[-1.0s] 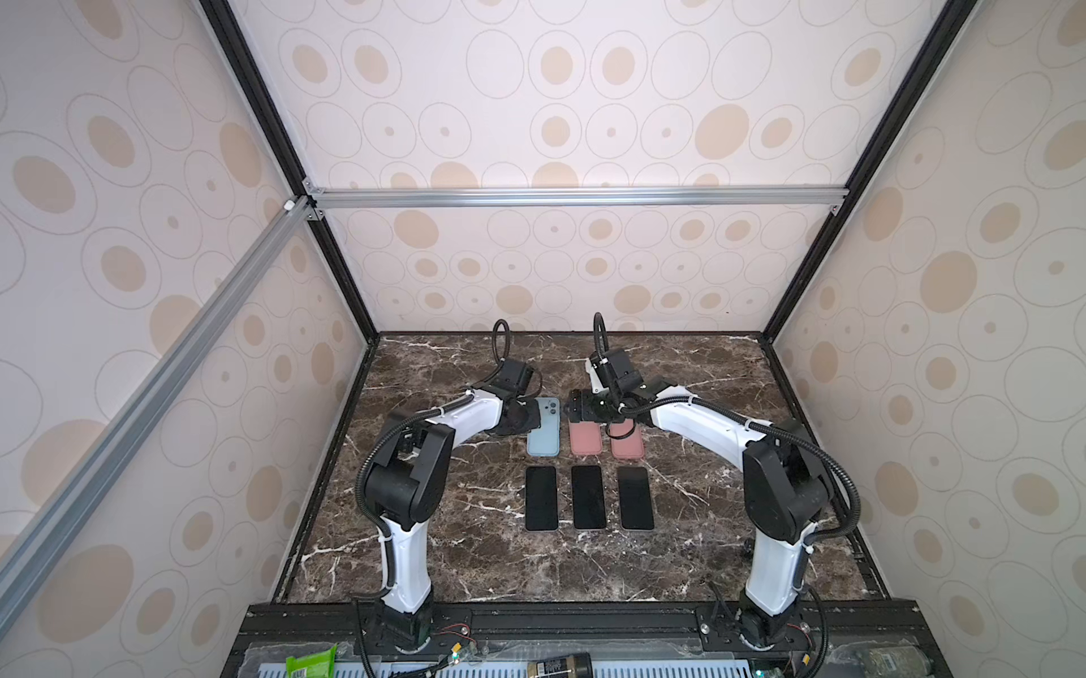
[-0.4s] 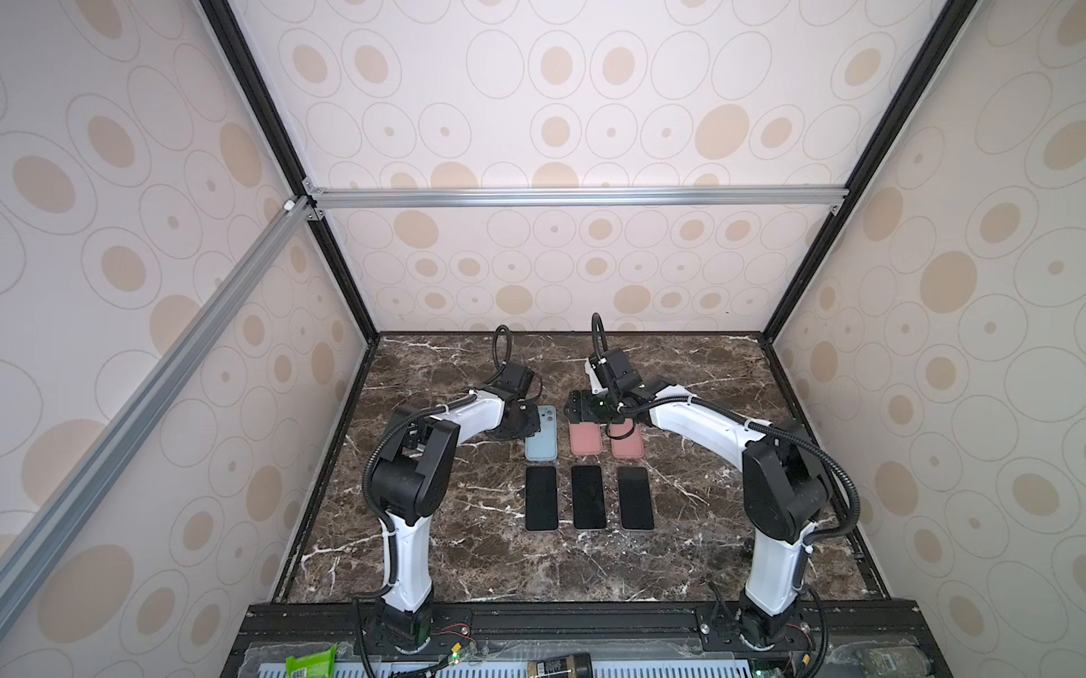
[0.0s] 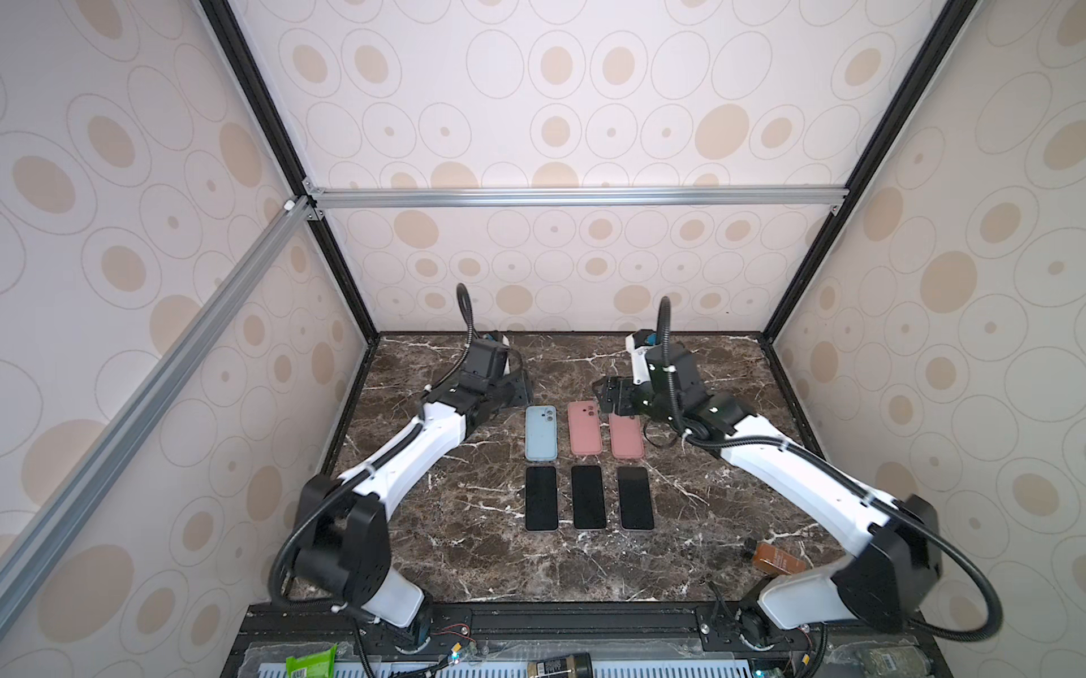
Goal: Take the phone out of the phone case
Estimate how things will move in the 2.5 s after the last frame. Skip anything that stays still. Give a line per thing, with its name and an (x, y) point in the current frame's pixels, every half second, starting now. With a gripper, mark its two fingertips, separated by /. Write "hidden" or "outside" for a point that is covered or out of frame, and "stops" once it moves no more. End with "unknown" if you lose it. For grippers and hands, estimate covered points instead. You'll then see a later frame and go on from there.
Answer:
left gripper: (531, 402)/(531, 390) (499, 448)/(499, 435) (479, 469)/(479, 456) (468, 474)/(467, 460) (465, 463)/(463, 450) (462, 454)/(460, 442)
right gripper: (599, 407)/(596, 388) (660, 432)/(661, 415) (674, 448)/(676, 433) (677, 455)/(679, 442) stops

